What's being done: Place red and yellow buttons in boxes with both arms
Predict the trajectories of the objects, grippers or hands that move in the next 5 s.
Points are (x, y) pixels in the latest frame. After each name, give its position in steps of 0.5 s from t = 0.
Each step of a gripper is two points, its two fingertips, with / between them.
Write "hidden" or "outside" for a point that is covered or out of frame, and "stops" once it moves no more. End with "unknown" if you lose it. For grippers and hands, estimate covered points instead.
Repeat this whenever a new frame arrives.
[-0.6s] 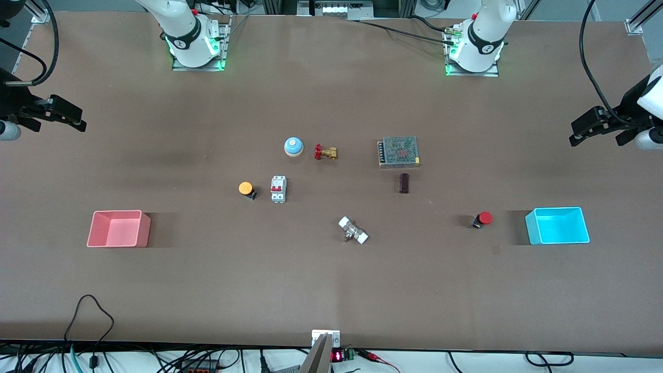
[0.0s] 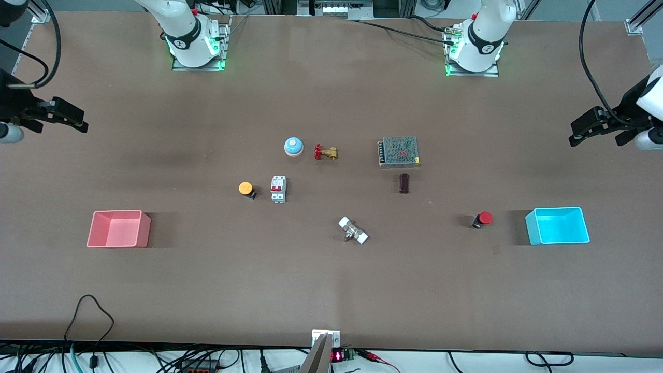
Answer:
yellow push button: (248, 191) (248, 191) (248, 191) (248, 191) (248, 191) (248, 191) (248, 191) (248, 191) (248, 191) (248, 191) (229, 205)
red push button: (483, 220) (483, 220) (483, 220) (483, 220) (483, 220) (483, 220) (483, 220) (492, 220) (528, 222) (556, 221) (556, 221)
robot's left gripper: (572, 143)/(615, 142) (563, 153)/(604, 153) (544, 179)/(581, 178) (509, 205)/(542, 206) (485, 218)/(514, 219) (472, 221)/(498, 222) (474, 220)/(489, 221) (479, 221)/(492, 221) (522, 225)/(535, 224) (556, 221)/(569, 221) (555, 221)/(568, 221)
robot's right gripper: (43, 130)/(84, 129) (94, 162)/(131, 159) (162, 179)/(197, 172) (218, 185)/(250, 182) (221, 190)/(250, 191) (231, 193)/(258, 197) (233, 191)/(259, 195) (231, 188)/(258, 192) (231, 187)/(257, 192) (239, 189)/(251, 191) (227, 203)/(240, 205)

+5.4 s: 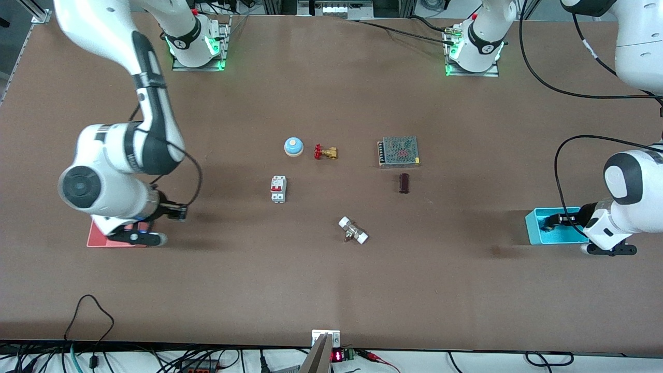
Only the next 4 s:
yellow push button: (176, 211) (122, 216) (118, 222) stops
robot's left gripper: (550, 222)/(566, 222) (550, 225)/(578, 225) (563, 231)/(596, 233) (565, 211)/(603, 213) (587, 165)/(630, 167) (579, 147)/(623, 150) (574, 141)/(618, 144) stops
robot's right gripper: (168, 210)/(181, 212) (115, 215)/(129, 215) (110, 221)/(124, 221) (110, 226)/(123, 225) (112, 226)/(125, 225) (107, 227)/(129, 225) (89, 223)/(121, 221) (79, 190)/(115, 187) (59, 159)/(96, 159)

